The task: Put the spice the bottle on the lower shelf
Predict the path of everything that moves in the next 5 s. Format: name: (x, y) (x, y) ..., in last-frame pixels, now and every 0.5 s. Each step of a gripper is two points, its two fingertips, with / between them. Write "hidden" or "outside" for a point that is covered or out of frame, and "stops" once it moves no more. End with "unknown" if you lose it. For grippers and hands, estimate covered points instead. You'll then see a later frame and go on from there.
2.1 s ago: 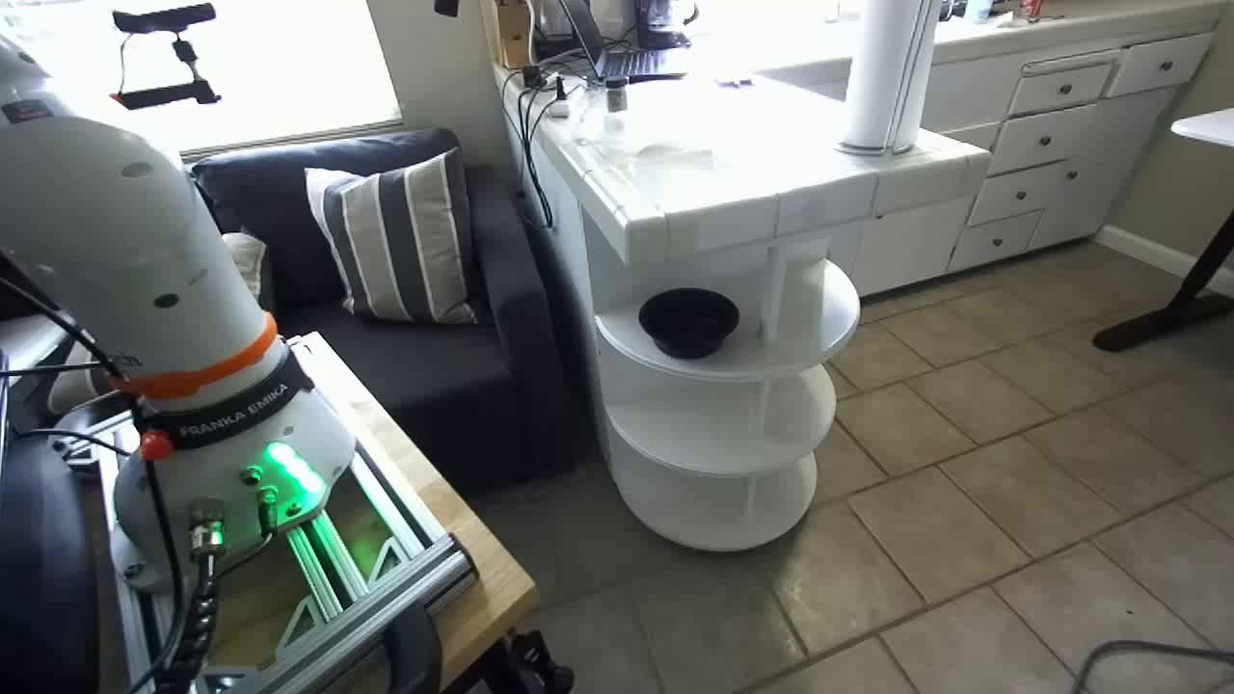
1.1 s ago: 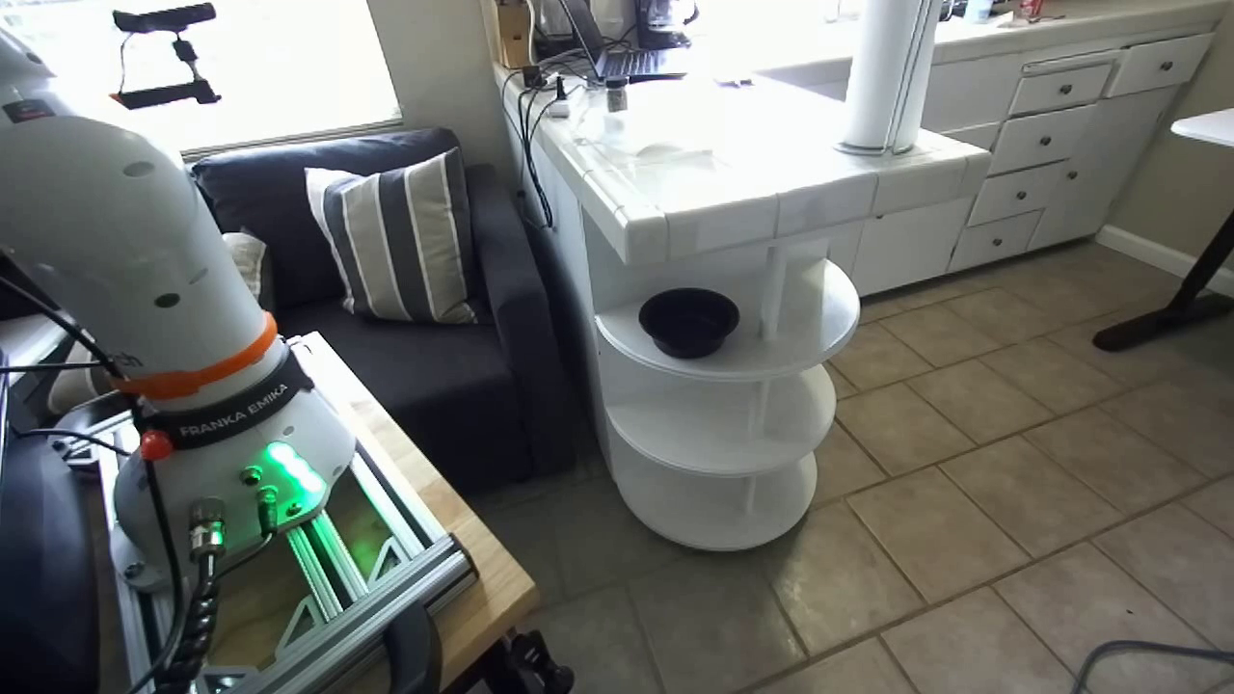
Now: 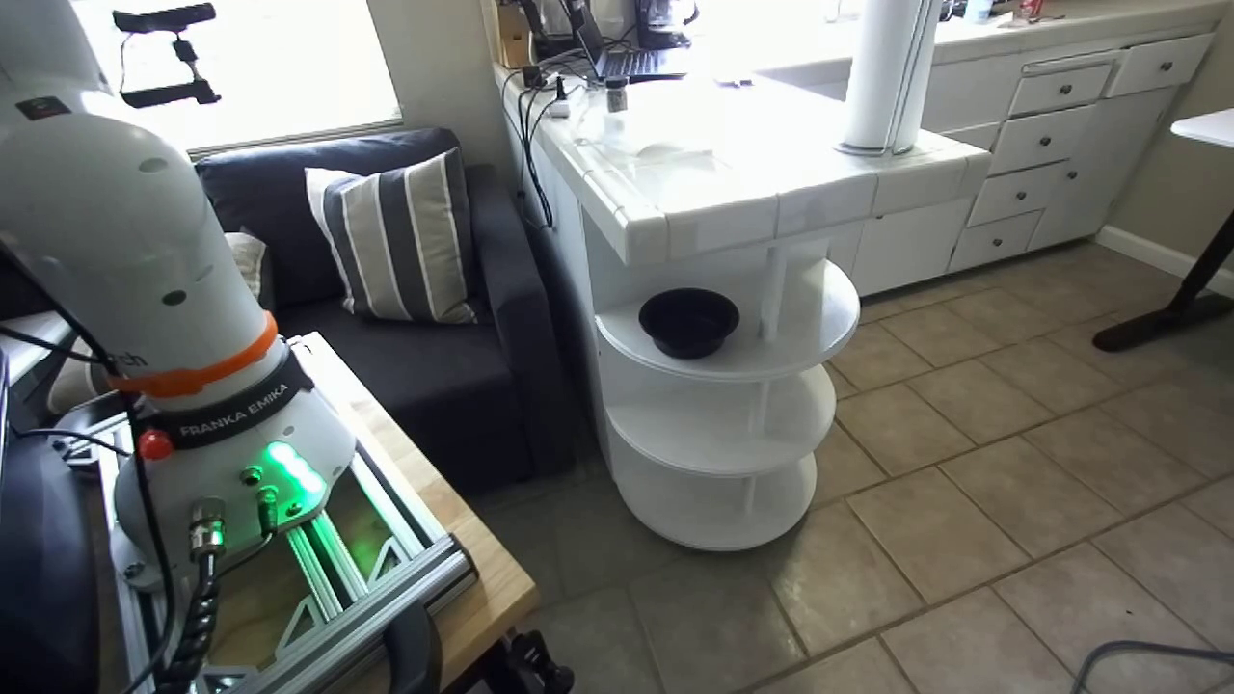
gripper: (580, 27)/(541, 32) (603, 49)/(569, 53) (607, 53)/(574, 56) (608, 54)/(574, 56) (616, 69)/(583, 68) (613, 84)/(582, 82) (617, 87)/(587, 85) (624, 88)/(595, 85) (625, 88)/(597, 85) stops

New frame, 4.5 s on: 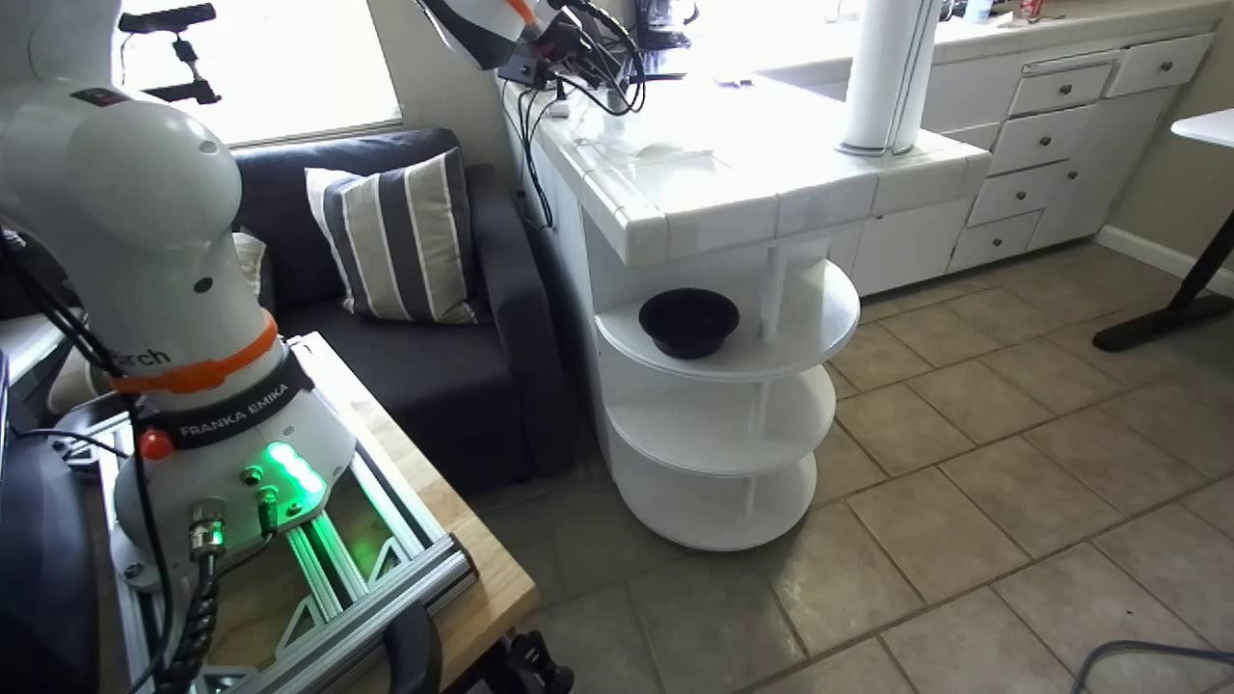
clear spice bottle with dark cap: (617, 110) (617, 110) (617, 110) (616, 109) (608, 103) (590, 91) (571, 78) (544, 72) (509, 109) (498, 174) (504, 231)
gripper: (624, 89)/(598, 84) (623, 96)/(605, 92) (628, 94)/(609, 91) (629, 92)/(615, 90) (636, 95)/(625, 92) (620, 69)/(611, 67) (587, 61)/(578, 57) (558, 61)/(550, 60) (519, 89)/(516, 89) (500, 167)/(503, 163) (509, 218)/(516, 212)

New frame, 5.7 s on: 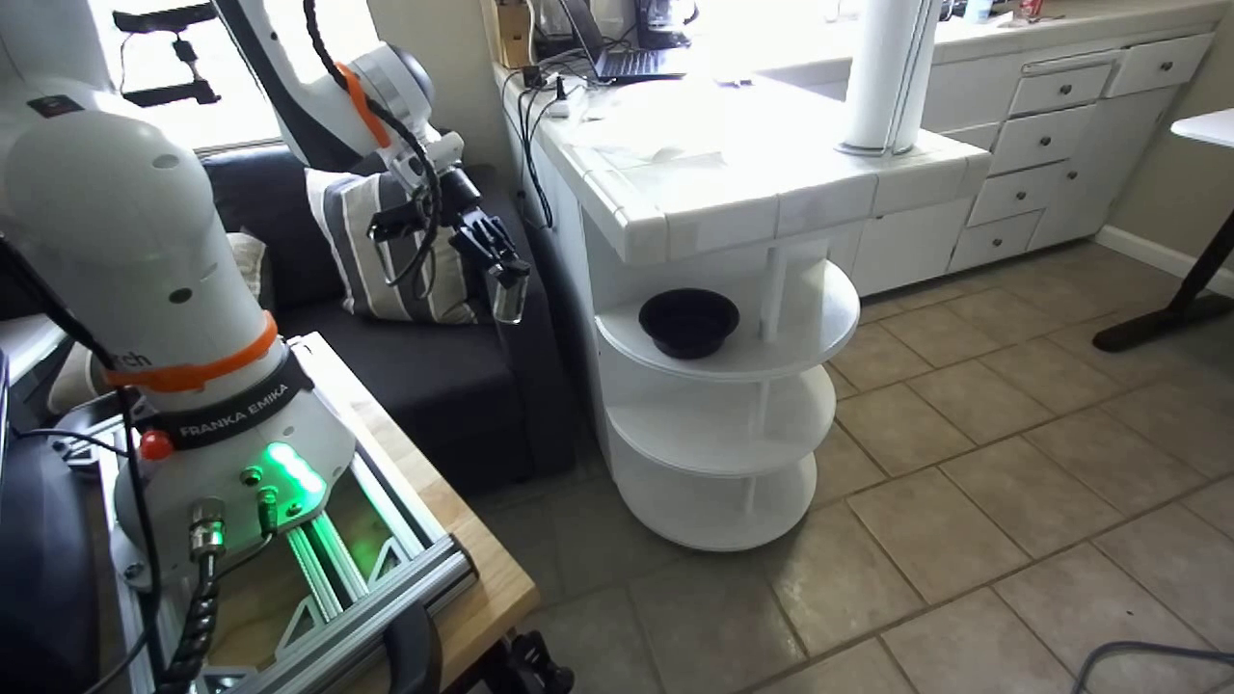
clear spice bottle with dark cap: (511, 293) (515, 293) (526, 292) (549, 305) (575, 298) (594, 295) (600, 299) (608, 302) (615, 306) stops
gripper: (514, 282)/(524, 275) (516, 284)/(525, 277) (529, 278)/(536, 271) (551, 304)/(558, 295) (579, 303)/(585, 292) (595, 289)/(599, 278) (602, 295)/(602, 284) (613, 294)/(608, 286) (621, 297)/(613, 289) stops

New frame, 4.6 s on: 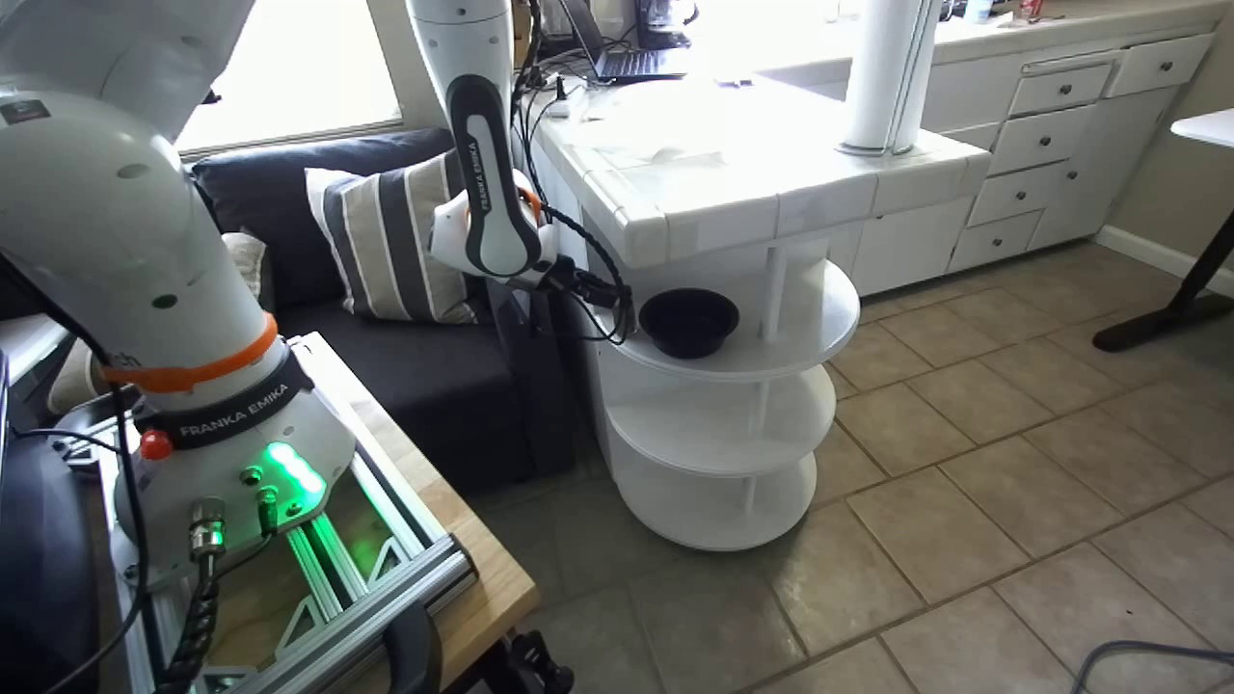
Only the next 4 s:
gripper: (628, 301)/(616, 290) (629, 303)/(613, 286) (615, 319)/(598, 300) (590, 339)/(579, 317) (557, 332)/(550, 310) (530, 312)/(526, 289) (552, 259)/(548, 235) (580, 214)/(572, 189) (595, 130)/(580, 106)

